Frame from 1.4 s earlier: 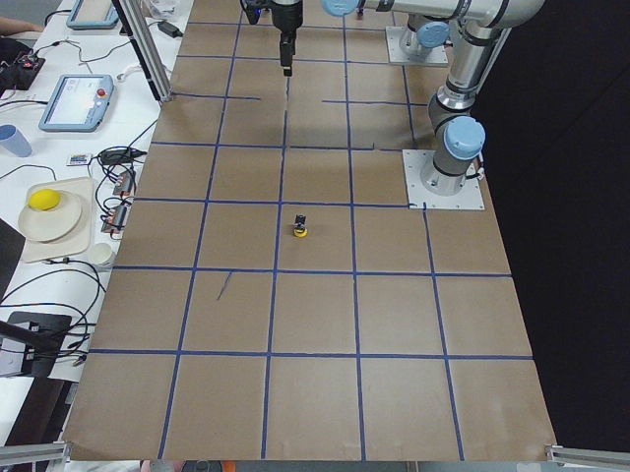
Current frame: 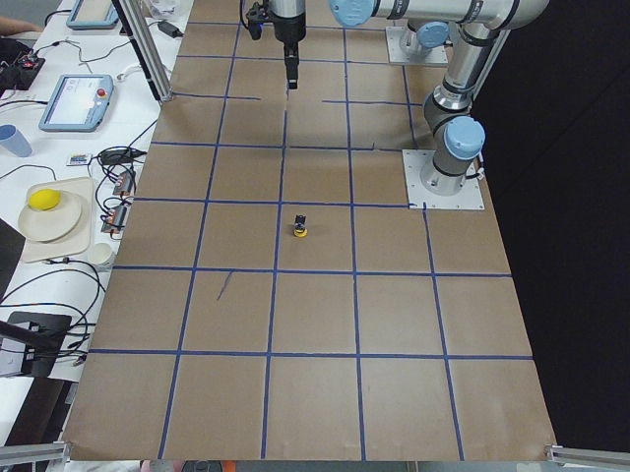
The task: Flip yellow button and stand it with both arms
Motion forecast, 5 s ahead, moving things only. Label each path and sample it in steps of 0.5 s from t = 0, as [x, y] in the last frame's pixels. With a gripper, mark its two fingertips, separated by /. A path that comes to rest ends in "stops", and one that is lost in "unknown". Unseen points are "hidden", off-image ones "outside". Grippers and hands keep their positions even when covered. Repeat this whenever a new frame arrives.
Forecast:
robot's left gripper: [294, 88]/[293, 68] [299, 133]/[297, 110] [295, 185]/[296, 160] [298, 221]/[302, 196] [303, 234]/[308, 210] [301, 234]/[307, 210] [298, 234]/[304, 210] [293, 235]/[299, 212] [293, 236]/[298, 214] [295, 234]/[299, 215] [297, 232]/[300, 216]

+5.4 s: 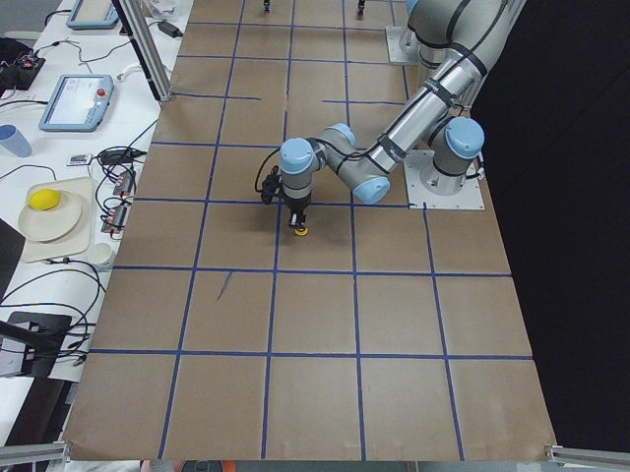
yellow push button with black body: [300, 225] [297, 197] [295, 142] [293, 93] hidden hidden hidden hidden hidden hidden hidden
robot's left gripper: [298, 228]/[300, 217] [295, 202]/[298, 192] [286, 145]/[289, 134] [293, 87]/[294, 76] [303, 36]/[303, 23] [304, 2]/outside outside outside outside stops

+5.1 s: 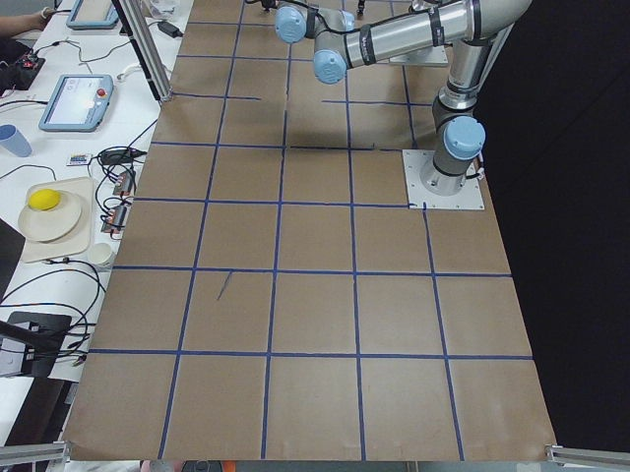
robot's left gripper: outside outside outside outside outside outside outside [271, 4]/outside [263, 39]/[256, 7] [274, 78]/[266, 48] [288, 94]/[280, 70]
robot's right gripper: outside outside outside outside outside outside outside outside outside [315, 4]/[312, 4] [322, 2]/[316, 1]

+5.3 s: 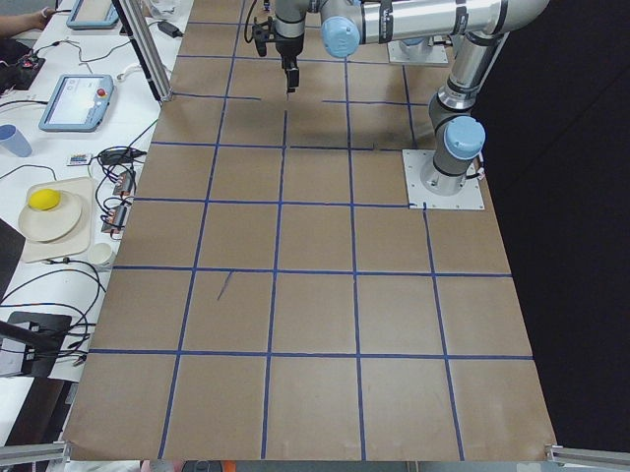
robot's left gripper: [291, 92]/[286, 71] [291, 83]/[287, 63] [291, 77]/[288, 57] stops

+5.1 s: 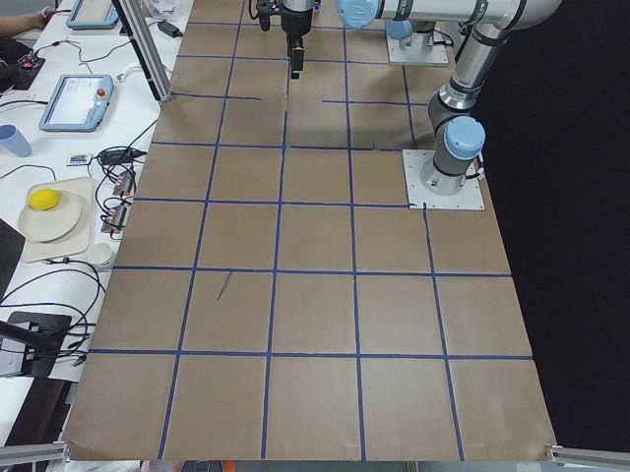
robot's right gripper: [319, 1]/[316, 4] [320, 1]/[316, 6] outside/[313, 1] outside outside outside outside outside outside stops

